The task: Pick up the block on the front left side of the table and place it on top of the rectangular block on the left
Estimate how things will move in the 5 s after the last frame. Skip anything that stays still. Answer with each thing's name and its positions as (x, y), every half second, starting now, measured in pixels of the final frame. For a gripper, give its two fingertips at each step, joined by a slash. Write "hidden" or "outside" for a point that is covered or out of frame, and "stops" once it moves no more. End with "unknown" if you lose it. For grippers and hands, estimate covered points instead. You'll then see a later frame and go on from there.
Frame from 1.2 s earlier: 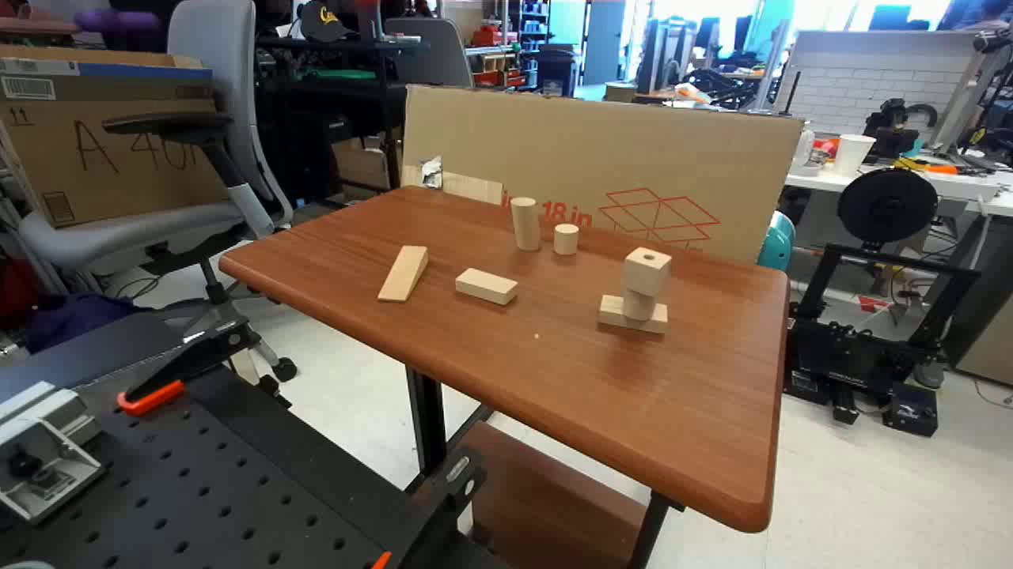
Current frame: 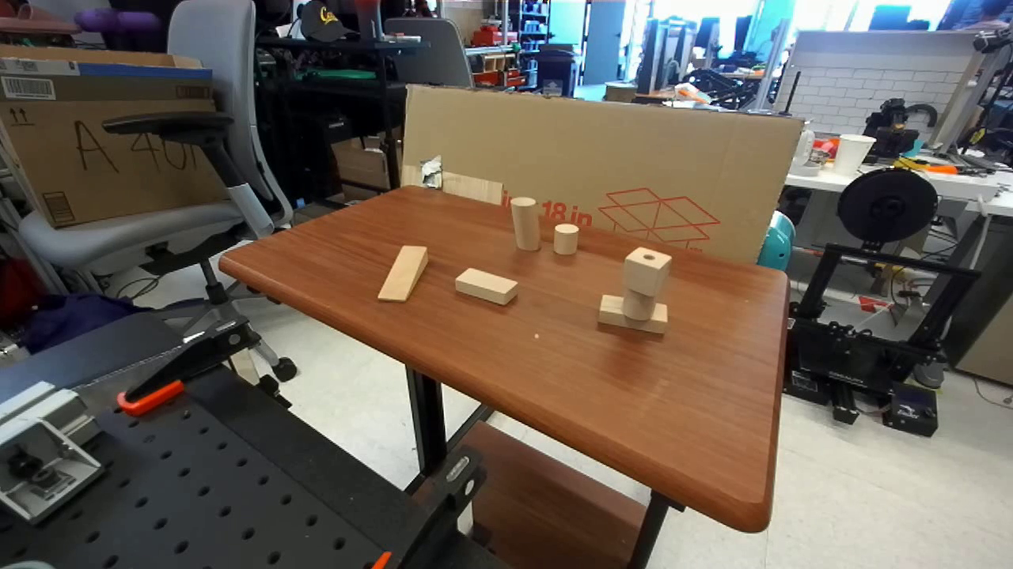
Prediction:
flat wooden wedge block: (404, 273) (404, 273) (404, 273) (404, 273) (404, 273) (403, 273) (403, 271) (409, 251) (415, 231) (428, 226) (453, 248)
gripper: outside outside (390, 141)/(303, 115) (422, 195)/(340, 180) (443, 228)/(367, 218) (439, 263)/(366, 253) (420, 271)/(375, 264) (415, 263)/(390, 260) (423, 230)/(396, 227) (452, 226)/(423, 223) (474, 248)/(444, 245)

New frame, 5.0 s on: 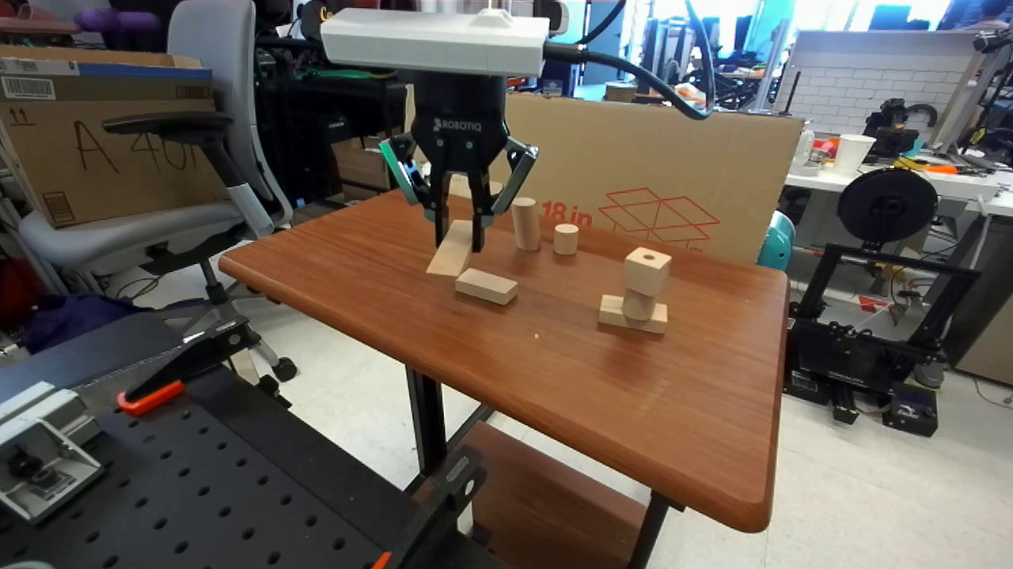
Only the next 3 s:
flat wooden wedge block: (453, 248) (470, 266) (477, 278) (479, 282) stops
gripper: (474, 248)/(444, 245) (495, 266)/(464, 263) (495, 279)/(464, 276) (507, 278)/(476, 275) (509, 282)/(479, 279) (507, 280)/(469, 276) (517, 264)/(438, 257)

